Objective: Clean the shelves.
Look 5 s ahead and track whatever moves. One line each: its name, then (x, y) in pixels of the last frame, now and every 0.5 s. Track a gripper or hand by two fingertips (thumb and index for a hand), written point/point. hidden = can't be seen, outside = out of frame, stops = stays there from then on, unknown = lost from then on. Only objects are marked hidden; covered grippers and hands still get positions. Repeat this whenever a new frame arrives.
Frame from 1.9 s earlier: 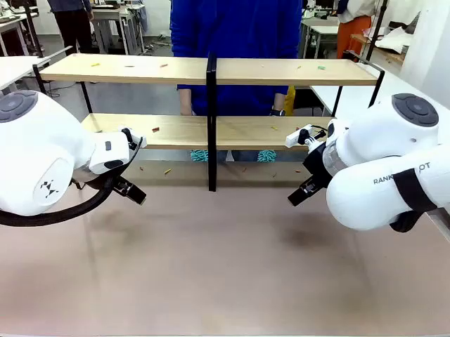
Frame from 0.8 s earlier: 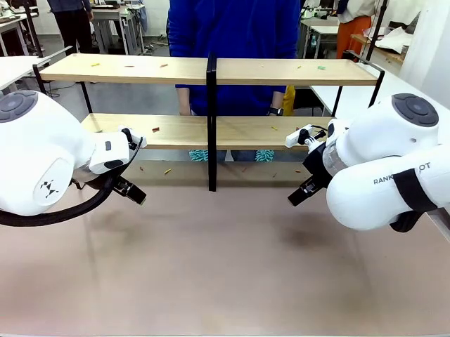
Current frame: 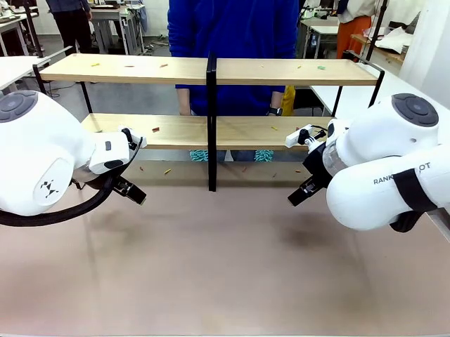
turquoise chenille duster: (198, 146) (198, 146) (198, 146) (219, 136) (236, 128) hidden hidden hidden (191, 0) (176, 0) (160, 1)
hand on the left: (195, 137)/(191, 143) (195, 137)/(191, 143) (195, 137)/(191, 143) (210, 120)/(205, 130) (221, 107)/(217, 119) outside outside outside (195, 0)/(180, 0) (193, 0)/(167, 0) (190, 4)/(171, 8)
robot's left gripper: (143, 202)/(119, 187) (108, 136)/(78, 118) (79, 104)/(44, 84) (89, 86)/(48, 71) (97, 96)/(52, 87) (99, 61)/(51, 57) (107, 63)/(60, 57) (109, 67)/(63, 61) stops
robot's right gripper: (314, 186)/(290, 202) (362, 121)/(332, 134) (413, 90)/(376, 103) (370, 95)/(325, 96) (354, 72)/(307, 73) (355, 76)/(308, 78) (355, 78)/(309, 81) (355, 79)/(309, 82) (354, 75)/(308, 77) (354, 52)/(307, 50) (354, 53)/(307, 48)

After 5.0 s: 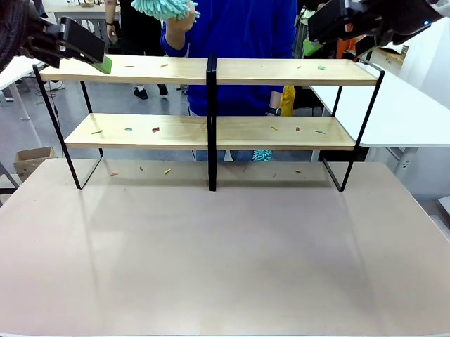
turquoise chenille duster: (160, 1) (157, 9) (160, 13) (161, 14) (163, 15) (163, 15) (163, 15) (163, 15) (164, 15) (165, 12) (156, 4)
turquoise chenille duster: (264, 146) (263, 146) (263, 146) (262, 146) (262, 146) (262, 146) (262, 146) (263, 146) (264, 146) (266, 146) (274, 148)
hand on the left: (190, 4)/(171, 8) (190, 7)/(171, 11) (190, 7)/(171, 13) (191, 6)/(172, 13) (192, 6)/(173, 13) (192, 6)/(173, 13) (193, 6)/(174, 13) (193, 6)/(174, 13) (194, 7)/(175, 14) (200, 7)/(182, 13) (212, 77)/(203, 87)
hand on the right: (265, 136)/(269, 143) (264, 136)/(268, 143) (264, 136)/(268, 143) (264, 136)/(267, 143) (264, 136)/(267, 143) (264, 136)/(267, 143) (264, 136)/(268, 143) (265, 136)/(268, 143) (266, 136)/(270, 143) (269, 137)/(273, 144) (277, 138)/(281, 145)
robot's left gripper: (109, 67)/(63, 61) (109, 67)/(63, 61) (116, 77)/(76, 72) (56, 40)/(69, 66) (44, 21)/(67, 63) outside/(85, 31) outside/(134, 27) outside/(148, 28) (154, 7)/(154, 15) (153, 8)/(152, 22) (147, 10)/(146, 16)

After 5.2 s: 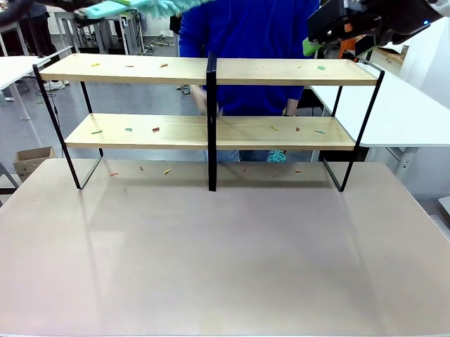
turquoise chenille duster: (151, 0) hidden hidden hidden hidden hidden (88, 133) (155, 151) (91, 153) (7, 100) (28, 116)
turquoise chenille duster: (278, 149) (283, 165) hidden (284, 154) (268, 131) (252, 107) (236, 83) (256, 102) (299, 107) (319, 110) (336, 110)
hand on the left: (218, 112)/(213, 124) (195, 158)/(191, 163) (200, 163)/(195, 168) (207, 154)/(205, 160) (217, 122)/(213, 129) (228, 90)/(222, 97) (238, 58)/(231, 66) (266, 63)/(257, 70) (292, 73)/(285, 89) (307, 81)/(298, 95) (313, 83)/(307, 94)
hand on the right: (281, 139)/(284, 146) (279, 157)/(288, 161) (283, 163)/(289, 168) (287, 149)/(292, 157) (288, 145)/(293, 153) (289, 141)/(293, 148) (290, 137)/(293, 144) (290, 137)/(293, 144) outside outside (297, 135)/(300, 142)
robot's left gripper: (125, 1)/(125, 8) outside outside outside outside outside outside (123, 170)/(120, 172) (11, 172)/(13, 175) outside outside

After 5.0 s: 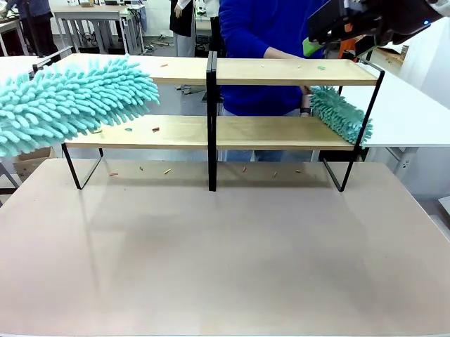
turquoise chenille duster: (28, 116) (68, 66) (123, 15) (153, 12) (226, 39) (244, 58) (279, 59) (304, 65) (285, 58) (192, 24) (80, 11)
turquoise chenille duster: (336, 110) (298, 116) (237, 138) (203, 146) hidden (200, 164) (210, 142) (229, 126) (277, 146) (306, 140) (298, 137)
thin pale yellow paper scrap: (262, 66) (262, 66) (262, 66) (262, 66) (262, 66) (262, 66) hidden hidden (333, 223) stops
yellow paper scrap: (299, 67) (299, 67) (299, 67) (299, 67) (299, 67) (299, 67) (299, 67) hidden (335, 228) stops
green paper scrap: (321, 68) (321, 68) (321, 68) (321, 68) (321, 68) (321, 68) (321, 68) (338, 74) (360, 219) stops
thin orange paper scrap: (275, 174) (275, 174) (275, 174) (275, 174) (275, 174) (275, 174) (275, 174) (275, 174) hidden hidden (341, 176)
small red paper scrap: (297, 171) (297, 171) (297, 171) (297, 171) (297, 171) (297, 171) (297, 171) (297, 171) (297, 171) (330, 171) (342, 171)
hand on the left: (313, 83)/(307, 94) (277, 93)/(271, 102) (224, 121)/(217, 127) (203, 141)/(198, 148) (200, 158)/(195, 162) (199, 147)/(195, 156) (201, 112)/(196, 117) (238, 102)/(230, 104) (277, 117)/(269, 119) (294, 111)/(287, 116) (277, 110)/(271, 115)
hand on the right: (297, 135)/(300, 142) (299, 135)/(302, 142) (296, 141)/(296, 149) (289, 151)/(287, 159) (286, 158)/(291, 162) (285, 154)/(285, 161) (287, 136)/(290, 144) (290, 129)/(292, 138) (292, 128)/(295, 136) (296, 129)/(299, 137) (297, 131)/(300, 139)
robot's left gripper: outside (22, 62)/(22, 70) (86, 18)/(83, 27) outside/(161, 6) (226, 52)/(221, 56) (246, 67)/(241, 71) (281, 65)/(276, 68) (293, 68)/(288, 73) (250, 45)/(246, 52) (180, 20)/(177, 27) outside

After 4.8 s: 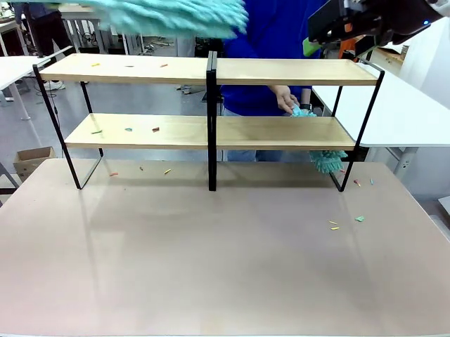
turquoise chenille duster: (134, 0) (0, 28) hidden hidden hidden hidden (14, 95) hidden hidden hidden hidden
turquoise chenille duster: (316, 136) (271, 139) (203, 146) hidden (188, 140) (183, 81) (173, 101) (122, 106) (83, 108) (110, 103) (198, 129)
thin green paper scrap: (96, 132) (96, 132) (96, 132) (96, 132) (96, 132) (96, 132) (94, 137) (83, 163) (74, 184) hidden hidden
teal paper scrap: (128, 130) (128, 130) (128, 130) (128, 130) (128, 130) (128, 130) (128, 130) hidden hidden (85, 173) (85, 173)
red paper scrap: (155, 130) (155, 130) (155, 130) (155, 130) (155, 130) (155, 130) (146, 132) (97, 145) (61, 161) (70, 185) (70, 185)
hand on the left: (298, 107)/(292, 114) (246, 114)/(239, 118) (206, 135)/(201, 142) (199, 157)/(194, 161) (183, 117)/(176, 123) (172, 49)/(165, 55) (182, 61)/(171, 67) (157, 70)/(147, 78) (138, 78)/(128, 88) (155, 86)/(144, 92) (202, 119)/(194, 123)
hand on the right: (297, 129)/(300, 138) (297, 133)/(300, 142) (287, 152)/(287, 160) (278, 160)/(283, 165) (281, 154)/(283, 161) (275, 147)/(272, 154) (291, 143)/(289, 152) (288, 143)/(286, 152) (285, 144)/(282, 152) (281, 145)/(278, 153) (277, 147)/(274, 155)
robot's left gripper: outside/(48, 0) outside outside outside outside outside outside outside outside outside outside

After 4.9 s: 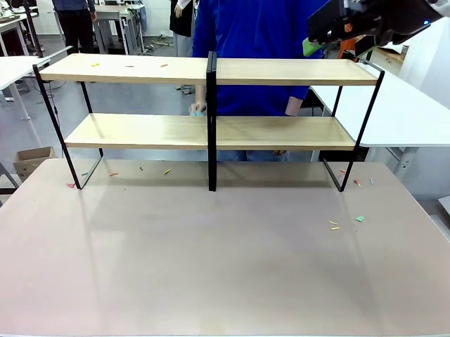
turquoise chenille duster: hidden (0, 60) (74, 216) (76, 214) (136, 218) (165, 212) (161, 196) (173, 204) (178, 198) (175, 192) (167, 187)
turquoise chenille duster: (198, 129) hidden hidden (182, 91) (176, 57) (144, 35) (65, 42) (25, 35) (60, 81) (98, 109) (138, 124)
thin red paper scrap: (129, 66) (129, 66) (129, 66) (129, 66) (129, 66) (115, 67) hidden hidden hidden hidden hidden
hand on the left: (202, 111)/(193, 114) (202, 152)/(198, 160) (199, 157)/(194, 161) (169, 59)/(160, 63) (170, 30)/(158, 34) (145, 9)/(131, 12) (77, 11)/(66, 8) (56, 10)/(49, 6) (100, 68)/(93, 70) (135, 99)/(128, 104) (163, 112)/(156, 117)
hand on the right: (278, 146)/(274, 154) (274, 152)/(275, 160) (275, 159)/(281, 164) (269, 152)/(270, 159) (280, 151)/(280, 159) (282, 151)/(281, 159) (276, 151)/(276, 159) (281, 150)/(278, 158) (278, 149)/(277, 157) (279, 148)/(278, 156) (283, 147)/(282, 155)
robot's left gripper: outside outside outside (7, 241)/(4, 243) (139, 241)/(134, 241) (153, 242)/(148, 243) (151, 224)/(145, 225) (168, 233)/(163, 234) (171, 229)/(166, 230) (174, 217)/(170, 218) (168, 209)/(163, 209)

